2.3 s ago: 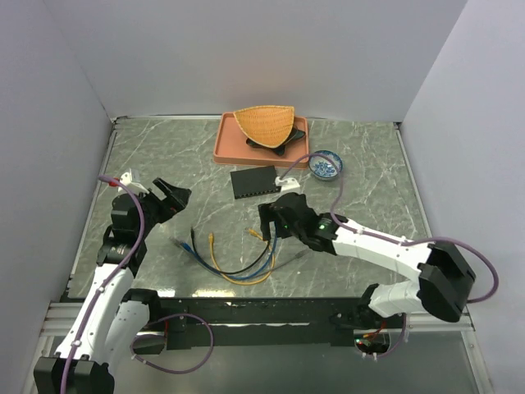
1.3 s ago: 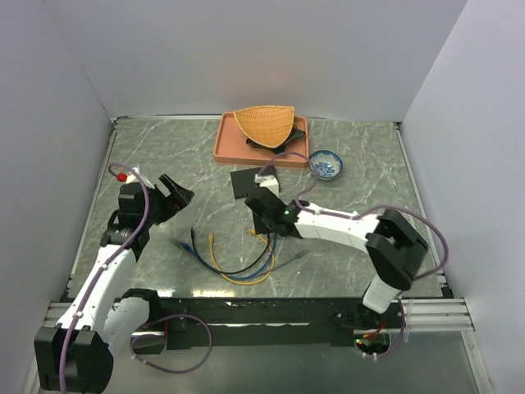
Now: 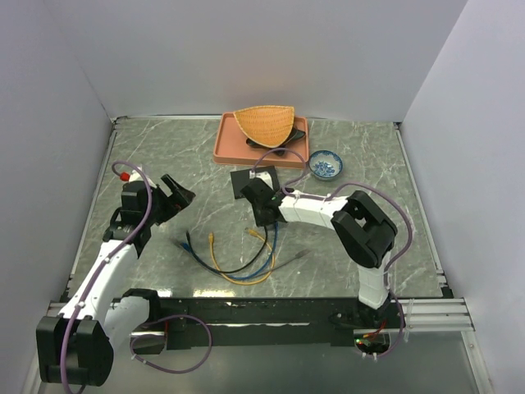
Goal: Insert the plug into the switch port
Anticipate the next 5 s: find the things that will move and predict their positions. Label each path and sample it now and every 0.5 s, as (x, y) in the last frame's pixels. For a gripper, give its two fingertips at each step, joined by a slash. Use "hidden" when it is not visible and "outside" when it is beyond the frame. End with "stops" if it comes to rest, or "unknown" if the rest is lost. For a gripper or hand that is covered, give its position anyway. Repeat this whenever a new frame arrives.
black network cable: (231, 253) (276, 212) (277, 231) (255, 267) (247, 271) (250, 254) (249, 255) (246, 254) (238, 249) (238, 242) (245, 238)
robot's left gripper: (173, 208)/(193, 194) (171, 206)/(191, 193) (168, 200)/(187, 188) (192, 191)/(206, 194) (216, 196)/(227, 202) (225, 197)/(239, 196) (236, 200)/(249, 198) (249, 199)/(253, 199) (246, 195)/(247, 195) (226, 185)/(227, 185) (243, 197)/(243, 198)
robot's right gripper: (264, 221)/(264, 221) (326, 152)/(326, 152) (275, 198)/(275, 198) (253, 232)/(253, 232) (249, 222)/(249, 222) (260, 202)/(260, 202) (257, 208)/(257, 208) (253, 210)/(253, 210) (250, 211)/(256, 206) (252, 211)/(265, 192) (246, 222)/(246, 208)

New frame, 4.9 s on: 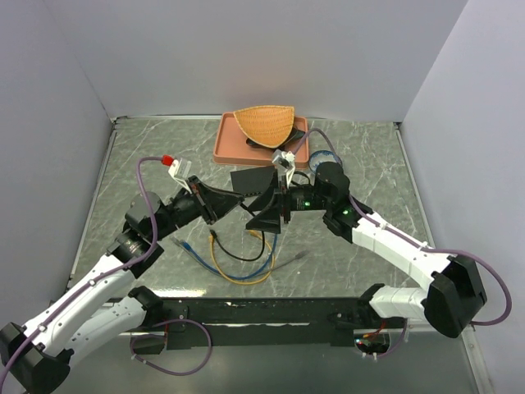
black network cable: (244, 238) (245, 238) (247, 237) (252, 238) (278, 222) (305, 206) (316, 219) (323, 235) stops
robot's left gripper: (242, 195)/(242, 196) (244, 198)/(244, 198) (245, 198)/(245, 198) (245, 197)/(245, 198) (222, 186)/(236, 198) (214, 182)/(231, 189) (218, 188)/(240, 188) (229, 186)/(254, 184) (249, 166)/(274, 167) (259, 167)/(282, 172) (258, 165)/(281, 169)
robot's right gripper: (246, 224)/(248, 208) (245, 215)/(245, 206) (245, 211)/(245, 207) (245, 208)/(245, 208) (254, 206)/(254, 206) (304, 180)/(304, 180) (299, 196)/(299, 196) (294, 222)/(294, 222) (297, 220)/(297, 220) stops

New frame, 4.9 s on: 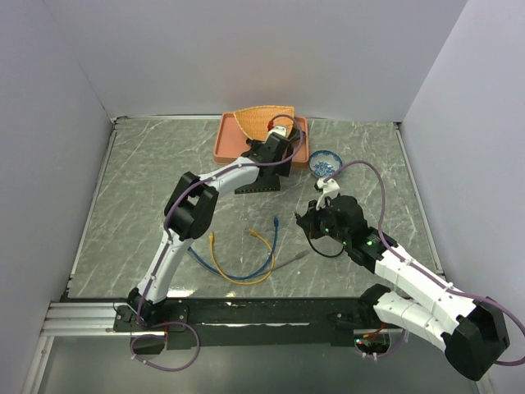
black network switch: (257, 178) (257, 178) (257, 178) (258, 177) (258, 176) (257, 177) (253, 186) (236, 198) (219, 209) (202, 221) (201, 221)
black network cable: (324, 235) (324, 235) (324, 236) (324, 236) (324, 236) (324, 236) (324, 236) (322, 237) (321, 238) (310, 239) (294, 234)
robot's left gripper: (258, 165)/(282, 169) (249, 170)/(273, 173) (242, 178)/(267, 180) (252, 168)/(276, 171) (258, 168)/(282, 173) (261, 163)/(285, 168) (254, 169)/(276, 172) (241, 180)/(264, 183) (210, 189)/(233, 187) (185, 201)/(210, 195) (177, 178)/(203, 168)
robot's right gripper: (300, 220)/(300, 220) (299, 221)/(299, 221) (298, 224)/(298, 224) (299, 225)/(299, 225) (298, 225)/(298, 225) (298, 225)/(298, 225) (298, 225)/(298, 225) (298, 226)/(298, 226) (293, 230)/(293, 230) (277, 228)/(277, 228) (263, 222)/(263, 222)

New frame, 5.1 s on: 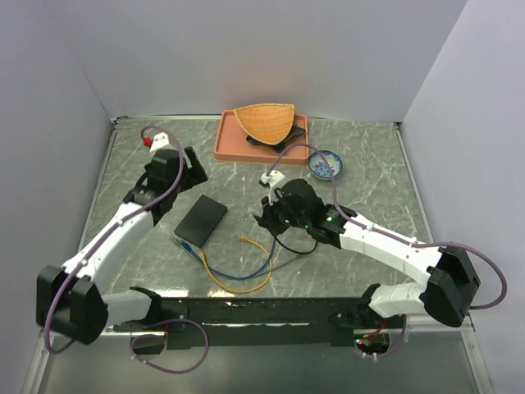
black network cable: (292, 233) (277, 235) (273, 239) (269, 239) (267, 238) (265, 238) (265, 238) (264, 239) stops
robot's left gripper: (176, 180)/(202, 170) (169, 208)/(189, 197) (182, 212)/(193, 207) (186, 213)/(194, 206) stops
robot's right gripper: (261, 222)/(261, 222) (235, 236)/(235, 236) (229, 244)/(229, 244) (224, 245)/(224, 245) (220, 243)/(220, 243) stops

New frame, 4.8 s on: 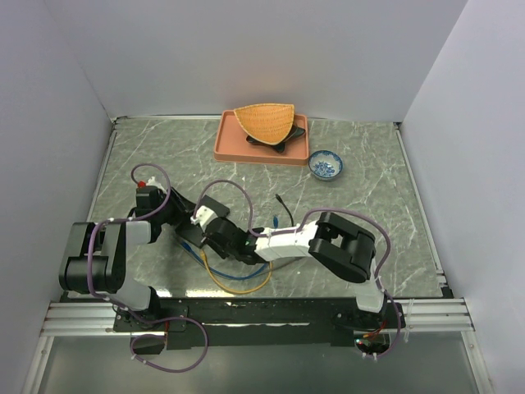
black network switch: (203, 221) (203, 220) (203, 219) (203, 218) (203, 218) (204, 216) (205, 213) (207, 210) (210, 211) stops
robot's left gripper: (190, 212)/(197, 206) (191, 211)/(198, 205) (191, 210)/(198, 205) (191, 209)/(197, 204) (191, 206)/(196, 202) (190, 205)/(194, 201) (191, 203)/(194, 200) (192, 198)/(193, 198) (196, 203)/(196, 203) (200, 202)/(200, 202) (200, 202)/(200, 202)
robot's right gripper: (217, 244)/(217, 244) (216, 241)/(216, 241) (215, 241)/(215, 241) (214, 240)/(214, 240) (212, 239)/(212, 239) (211, 238)/(211, 238) (212, 234)/(212, 234) (211, 231)/(211, 231) (218, 233)/(218, 233) stops

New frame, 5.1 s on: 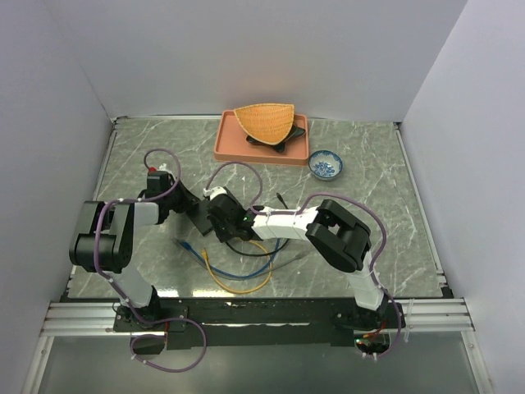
yellow network cable: (240, 268) (240, 268) (240, 268) (240, 268) (240, 268) (240, 268) (240, 268) (240, 268) (240, 263) (257, 246) (275, 229)
blue network cable: (240, 258) (240, 258) (240, 258) (240, 258) (240, 258) (240, 258) (240, 258) (240, 258) (239, 258) (253, 238) (267, 218)
robot's left gripper: (200, 202)/(200, 202) (200, 201)/(200, 201) (200, 200)/(200, 200) (193, 211)/(200, 206) (175, 193)/(195, 180) (184, 205)/(201, 194) (176, 207)/(194, 192) (163, 204)/(182, 187) (159, 205)/(178, 188) stops
robot's right gripper: (220, 232)/(220, 232) (220, 230)/(220, 230) (219, 231)/(219, 231) (219, 235)/(236, 226) (219, 229)/(241, 216) (242, 245)/(263, 232) (216, 262)/(234, 244) (211, 281)/(225, 264) (211, 271)/(211, 271) (227, 272)/(227, 272) (280, 217)/(280, 217)

